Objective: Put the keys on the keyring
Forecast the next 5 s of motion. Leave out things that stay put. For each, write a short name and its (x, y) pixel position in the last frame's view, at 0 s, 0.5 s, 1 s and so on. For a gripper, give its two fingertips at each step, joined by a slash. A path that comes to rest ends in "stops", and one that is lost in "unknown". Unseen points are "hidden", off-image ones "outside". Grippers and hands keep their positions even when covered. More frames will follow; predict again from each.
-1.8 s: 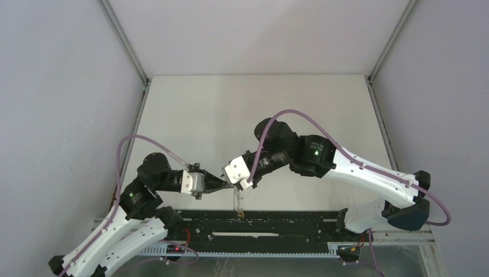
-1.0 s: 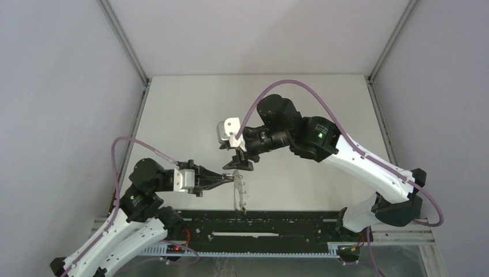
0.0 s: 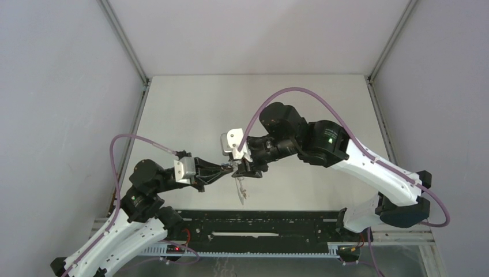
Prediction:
large metal keyring holder: (240, 185) (240, 185) (239, 185) (239, 185) (239, 183) (240, 185) (237, 198) (241, 200) (240, 193) (238, 198) (235, 197)
blue-headed key: (227, 167) hidden hidden hidden hidden (233, 170) (228, 184) (228, 188) (230, 178) (227, 181) (230, 184)
yellow-headed key: (245, 194) (243, 194) (242, 194) (242, 196) (240, 195) (238, 199) (238, 213) (242, 210) (237, 200) (237, 217) (236, 213)
robot's left gripper: (234, 168)/(234, 168) (234, 169)/(234, 169) (235, 169)/(235, 169) (235, 169)/(235, 169) (233, 164)/(235, 171) (224, 167)/(227, 180) (229, 171)/(228, 184) (230, 186)/(230, 189) (226, 184)/(226, 184) (229, 170)/(229, 181) (230, 181)/(230, 182)
robot's right gripper: (232, 175)/(229, 161) (230, 170)/(229, 163) (230, 167)/(229, 165) (229, 168)/(229, 168) (232, 166)/(232, 166) (236, 170)/(236, 170) (231, 184)/(231, 184) (231, 187)/(231, 187) (235, 179)/(235, 179) (233, 181)/(233, 181) (230, 177)/(230, 177)

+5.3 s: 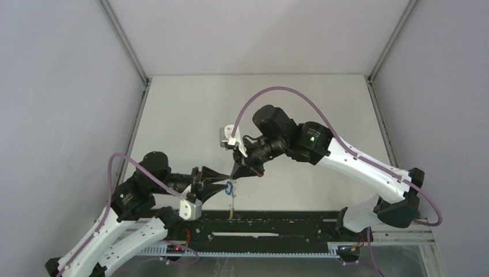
large metal keyring holder: (232, 197) (241, 189) (238, 189) (235, 188) (234, 187) stops
blue-headed key: (228, 187) (235, 183) (233, 181) (231, 179) (230, 179) (227, 178) (222, 177) (221, 176) (221, 175) (226, 172) (229, 169)
yellow-headed key: (231, 213) (247, 195) (245, 195) (237, 200) (237, 202) (239, 197) (234, 197) (234, 196) (236, 194) (239, 197) (236, 201)
robot's left gripper: (230, 178)/(229, 186) (231, 172)/(231, 183) (233, 175)/(233, 178) (233, 174)/(233, 174) (233, 171)/(233, 171) (232, 170)/(232, 170) (228, 171)/(228, 171) (226, 172)/(226, 172) (226, 170)/(226, 170) (226, 164)/(227, 171) (223, 158)/(226, 170)
robot's right gripper: (232, 175)/(232, 175) (236, 174)/(236, 174) (231, 174)/(231, 174) (230, 171)/(230, 171) (231, 169)/(231, 169) (236, 171)/(237, 160) (234, 171)/(234, 161) (230, 174)/(229, 168) (227, 168)/(227, 168) (231, 167)/(231, 167) (235, 167)/(235, 167)

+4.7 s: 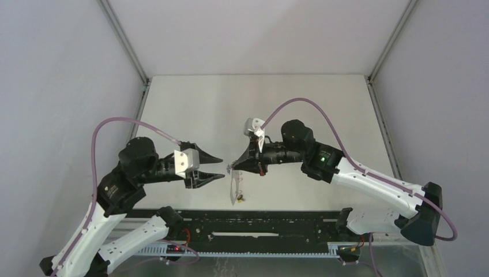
blue-headed key: (229, 169) (229, 169) (229, 170) (228, 169) (228, 170) (228, 172) (228, 174) (230, 180) (230, 180) (226, 186) (225, 183)
yellow-headed key: (241, 199) (232, 202) (242, 189) (231, 202) (238, 191) (242, 186) (231, 198) (235, 206) (243, 194) (234, 207) (234, 202)
robot's left gripper: (224, 161)/(225, 174) (226, 159)/(228, 169) (225, 166)/(225, 167) (225, 161)/(226, 167) (227, 163)/(227, 165) (227, 170)/(227, 170) (226, 166)/(227, 177) (229, 174)/(229, 183) (231, 175)/(231, 180) (228, 180)/(228, 180) (228, 175)/(228, 175)

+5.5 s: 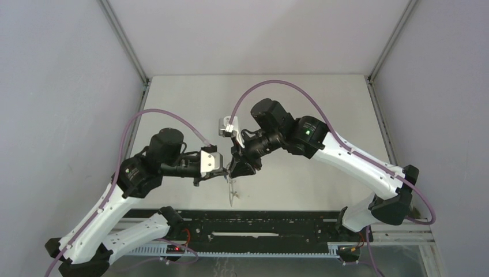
large metal keyring holder: (231, 187) (232, 187) (230, 187) (239, 179) (225, 181) (231, 180) (232, 182) (232, 184) (233, 187) (231, 190) (228, 187)
blue-headed key: (226, 178) (227, 177) (225, 177) (232, 169) (224, 170) (226, 168) (227, 171) (228, 174) (228, 178) (225, 184) (224, 181)
yellow-headed key: (236, 196) (235, 197) (233, 198) (249, 189) (223, 200) (239, 187) (242, 188) (245, 189) (245, 194) (238, 205) (227, 198)
robot's left gripper: (228, 173)/(228, 173) (228, 172)/(228, 172) (227, 172)/(227, 172) (225, 165)/(225, 176) (224, 160)/(225, 164) (226, 165)/(226, 170) (224, 156)/(226, 169) (229, 167)/(229, 174) (229, 172)/(230, 176) (227, 178)/(227, 178) (225, 175)/(225, 175)
robot's right gripper: (230, 176)/(230, 170) (227, 170)/(227, 167) (226, 169)/(226, 169) (233, 163)/(233, 163) (229, 160)/(229, 160) (229, 159)/(229, 159) (231, 158)/(231, 158) (230, 166)/(230, 166) (229, 168)/(229, 168) (231, 168)/(231, 166) (231, 169)/(230, 158)

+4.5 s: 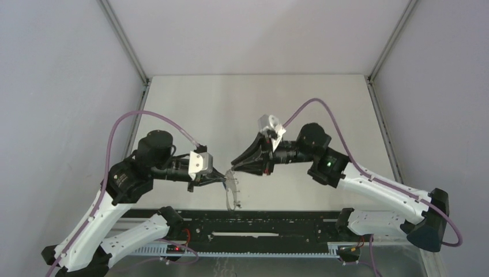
yellow-headed key: (238, 206) (228, 197) (242, 194) (236, 199) (232, 198) (227, 196) (228, 194) (230, 193) (233, 191) (228, 201) (223, 213)
robot's left gripper: (226, 179)/(226, 179) (226, 174)/(226, 174) (227, 171)/(227, 171) (227, 171)/(227, 171) (226, 166)/(226, 175) (223, 165)/(224, 173) (225, 170)/(225, 173) (223, 174)/(223, 178) (218, 156)/(222, 177) (226, 170)/(226, 176) (225, 174)/(225, 174)
robot's right gripper: (232, 166)/(232, 162) (231, 170)/(230, 160) (229, 173)/(229, 170) (228, 170)/(228, 169) (230, 170)/(230, 170) (230, 169)/(230, 169) (229, 168)/(229, 168) (229, 164)/(229, 164) (228, 170)/(228, 170) (228, 172)/(228, 172) (227, 174)/(227, 174)

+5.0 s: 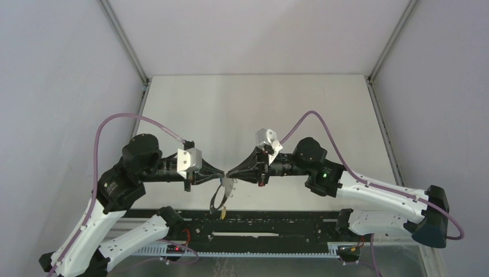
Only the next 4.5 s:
large metal keyring holder: (222, 193) (230, 189) (235, 188) (231, 189) (227, 190) (232, 187) (227, 187) stops
yellow-headed key: (223, 213) (240, 194) (245, 200) (236, 198) (227, 196) (237, 198) (229, 206) stops
robot's left gripper: (225, 174)/(225, 174) (226, 177)/(226, 177) (226, 174)/(226, 174) (226, 173)/(226, 173) (226, 174)/(226, 174) (223, 168)/(223, 178) (221, 160)/(222, 167) (223, 168)/(223, 176) (223, 170)/(223, 171) (224, 173)/(224, 173)
robot's right gripper: (227, 174)/(227, 174) (227, 166)/(227, 154) (231, 174)/(231, 169) (227, 172)/(227, 171) (226, 173)/(226, 173) (232, 171)/(232, 171) (229, 170)/(229, 170) stops

